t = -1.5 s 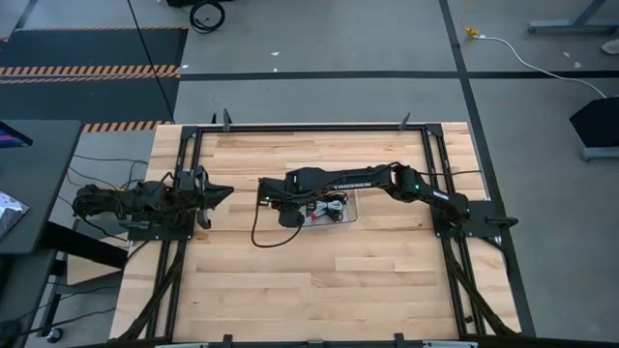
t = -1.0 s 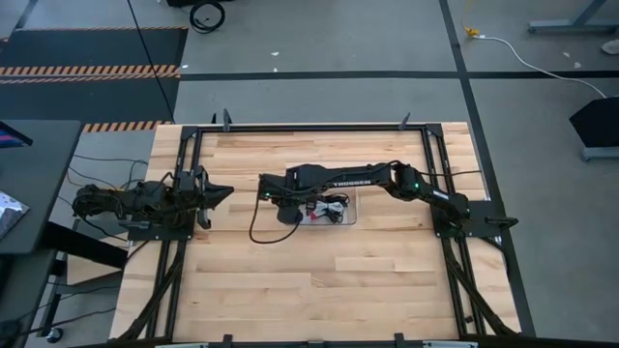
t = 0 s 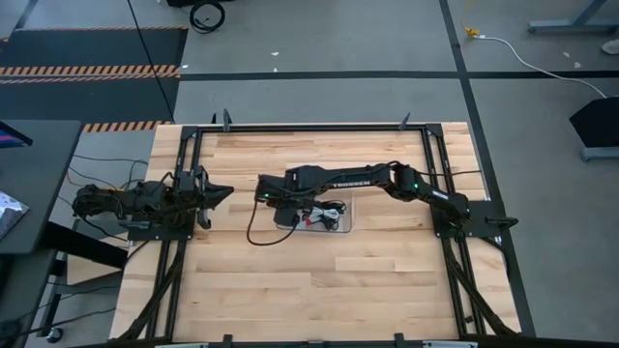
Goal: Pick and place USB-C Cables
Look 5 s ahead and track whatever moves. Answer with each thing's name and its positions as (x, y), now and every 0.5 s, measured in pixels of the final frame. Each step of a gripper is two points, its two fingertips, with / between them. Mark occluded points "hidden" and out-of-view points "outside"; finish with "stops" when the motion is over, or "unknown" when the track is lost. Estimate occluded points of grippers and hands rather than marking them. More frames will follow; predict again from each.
robot's right gripper: (281, 208)/(273, 205) (284, 209)/(273, 206) (278, 216)/(266, 216) (277, 208)/(266, 207) (278, 202)/(267, 201) (279, 196)/(268, 194) (280, 192)/(269, 190) (278, 195)/(269, 193) (274, 197)/(264, 195) (279, 184)/(269, 180) (315, 180)/(309, 170)

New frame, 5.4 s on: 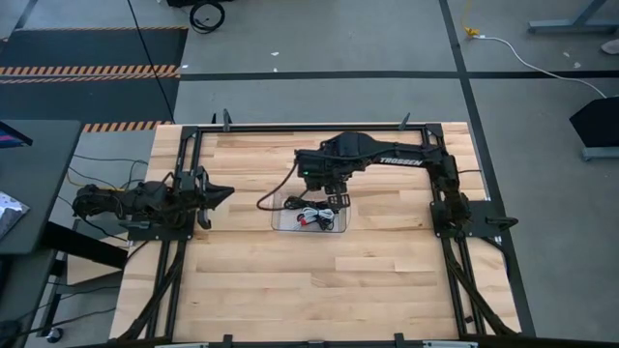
robot's left gripper: (233, 189)/(233, 191) (233, 190)/(233, 191) (233, 190)/(234, 192) (234, 192)/(234, 193) (234, 192)/(234, 193) (234, 192)/(234, 193) (234, 192)/(234, 193) (234, 192)/(234, 193) (236, 203)/(236, 204) stops
robot's right gripper: (331, 187)/(329, 176) (331, 178)/(331, 178) (343, 162)/(343, 162) (366, 154)/(366, 154) (403, 144)/(403, 144) (393, 165)/(393, 165) (400, 197)/(400, 197) (395, 204)/(395, 204) stops

